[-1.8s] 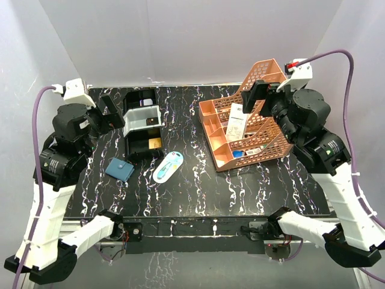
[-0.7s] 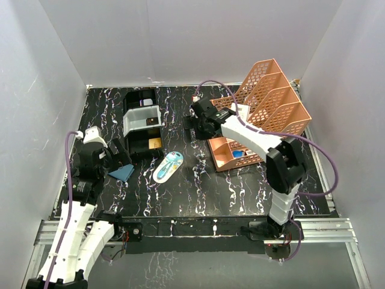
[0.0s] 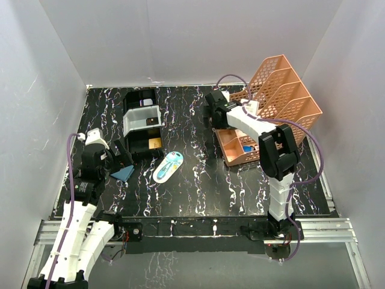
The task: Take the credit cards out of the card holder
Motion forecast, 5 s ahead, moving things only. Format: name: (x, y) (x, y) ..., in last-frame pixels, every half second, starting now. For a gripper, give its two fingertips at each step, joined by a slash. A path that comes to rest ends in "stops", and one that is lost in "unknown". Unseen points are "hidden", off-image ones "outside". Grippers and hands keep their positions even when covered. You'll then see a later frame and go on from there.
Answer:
orange mesh desk organizer: (266, 116) (279, 108) (284, 105) (289, 103) stops
white and turquoise blister pack: (168, 167) (168, 167) (168, 167) (168, 167) (168, 167) (168, 167) (178, 168) (212, 172) (246, 177) (262, 171) (271, 165)
robot's left gripper: (110, 162)/(129, 154) (111, 162)/(130, 154) (111, 162)/(131, 154) (113, 162)/(132, 154) (110, 162)/(130, 154) (99, 166)/(119, 155) (99, 167)/(118, 155) (100, 167)/(119, 155) (101, 167)/(120, 155) (109, 163)/(128, 154) (131, 147)/(149, 142)
robot's right gripper: (210, 128)/(229, 128) (225, 116)/(243, 119) (230, 112)/(248, 116) (235, 111)/(253, 115) (192, 117)/(211, 120) (148, 165)/(166, 164) (141, 169)/(160, 168) (196, 167)/(215, 168) (197, 165)/(216, 165) (233, 167)/(252, 174) (235, 158)/(253, 165)

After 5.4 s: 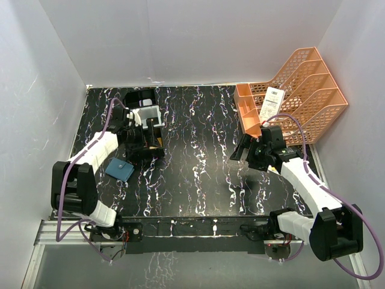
black and grey three-compartment tray: (143, 123) (148, 128) (155, 136) (171, 142) (180, 144) (180, 144) (180, 144) (182, 144) stops
blue card holder: (120, 170) (120, 170) (120, 170) hidden hidden (120, 170) (120, 170) (120, 170) (120, 169) (123, 168) (128, 166)
robot's left gripper: (144, 150)/(160, 146) (161, 149)/(175, 146) (187, 150)/(202, 149) (215, 148)/(230, 149) (211, 139)/(227, 141) (140, 134)/(160, 129) (114, 158)/(132, 148) (105, 170)/(122, 157) (108, 177)/(123, 163) (114, 176)/(128, 163) (124, 175)/(136, 163)
robot's right gripper: (231, 158)/(248, 165) (229, 160)/(246, 167) (229, 160)/(245, 168) (238, 157)/(254, 168) (233, 153)/(249, 162) (213, 146)/(232, 150) (217, 143)/(236, 144) (221, 140)/(240, 139) (219, 133)/(238, 130) (218, 129)/(237, 127) (220, 134)/(238, 134)

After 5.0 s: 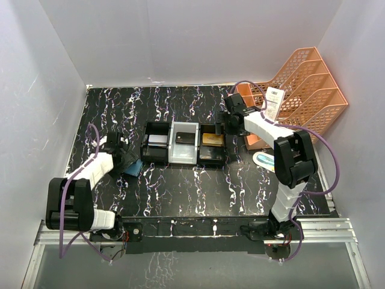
blue card holder: (129, 166) (129, 167) (130, 167) (131, 167) (135, 178) (163, 188) (186, 189) (189, 189) stops
robot's left gripper: (124, 175)/(136, 163) (131, 179)/(143, 168) (122, 179)/(137, 165) (119, 171)/(133, 158) (124, 179)/(137, 167) (152, 190)/(165, 183) (176, 187)/(196, 181) (159, 184)/(178, 177) (149, 189)/(166, 180) (153, 190)/(170, 181) (156, 191)/(173, 183)
robot's right gripper: (220, 134)/(238, 134) (225, 126)/(243, 127) (221, 128)/(239, 129) (226, 122)/(244, 126) (224, 136)/(241, 142) (221, 160)/(235, 167) (220, 164)/(234, 171) (195, 184)/(208, 184) (188, 186)/(197, 184) (189, 187)/(196, 186) (191, 186)/(194, 186)

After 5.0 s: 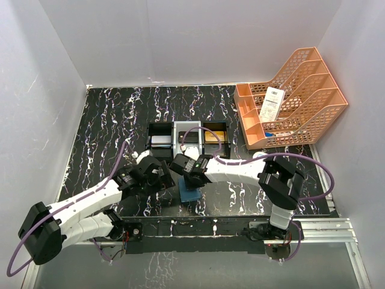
blue card holder: (189, 189) (191, 188) (193, 188) (194, 187) stops
robot's left gripper: (157, 191)/(174, 183) (166, 193)/(183, 188) (174, 189)/(187, 186) (177, 189)/(188, 186) (186, 189)/(197, 187) (188, 190)/(193, 189) stops
robot's right gripper: (192, 186)/(194, 186) (193, 186)/(194, 186) (193, 186)/(194, 186) (200, 184)/(201, 184) (199, 184)/(200, 184) (199, 184)/(199, 184) (205, 185)/(207, 185) (195, 183)/(199, 183) (199, 184)/(200, 184) (210, 189)/(210, 189) (200, 187)/(204, 186)

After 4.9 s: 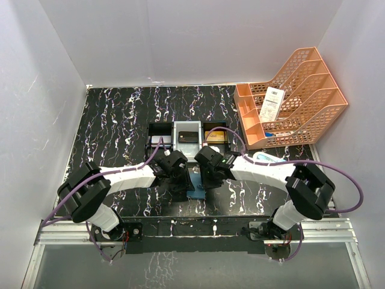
blue card holder: (197, 186) (196, 186) (196, 186) (194, 186) (193, 186) (192, 186) (189, 185) (182, 184) (177, 187) (181, 188) (182, 188)
robot's left gripper: (189, 190)/(192, 189) (189, 190)/(192, 189) (188, 190)/(190, 189) (187, 190)/(190, 189) (185, 190)/(187, 189) (184, 190)/(187, 189) (164, 190)/(179, 185) (153, 184)/(172, 177) (156, 184)/(174, 177) (171, 186)/(187, 182) (170, 192)/(185, 187)
robot's right gripper: (203, 188)/(207, 188) (196, 186)/(202, 185) (200, 186)/(200, 186) (212, 187)/(212, 187) (209, 187)/(214, 187) (206, 186)/(207, 187) (202, 182)/(202, 182) (187, 179)/(187, 179) (186, 180)/(186, 180) (204, 185)/(204, 185) (205, 186)/(205, 186)

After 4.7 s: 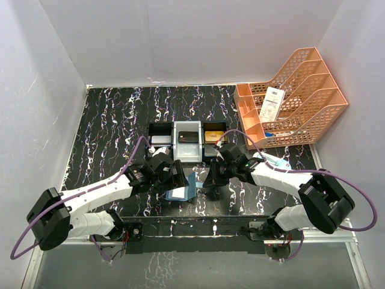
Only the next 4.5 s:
blue card holder: (181, 188) (182, 188) (183, 188) (184, 188) (184, 188) (184, 188) (185, 188) (190, 189) stops
robot's left gripper: (172, 187)/(187, 183) (171, 192)/(185, 188) (173, 191)/(185, 188) (172, 189)/(186, 185) (174, 189)/(187, 185) (173, 191)/(186, 187) (183, 189)/(193, 186) (196, 192)/(205, 190) (196, 193)/(205, 192) (199, 193)/(207, 192)
robot's right gripper: (204, 185)/(204, 185) (205, 186)/(205, 186) (206, 188)/(206, 188) (206, 188)/(206, 188) (206, 188)/(206, 188) (206, 188)/(206, 188) (206, 188)/(206, 188) (209, 182)/(214, 183) (204, 176)/(204, 176) (197, 179)/(198, 179)

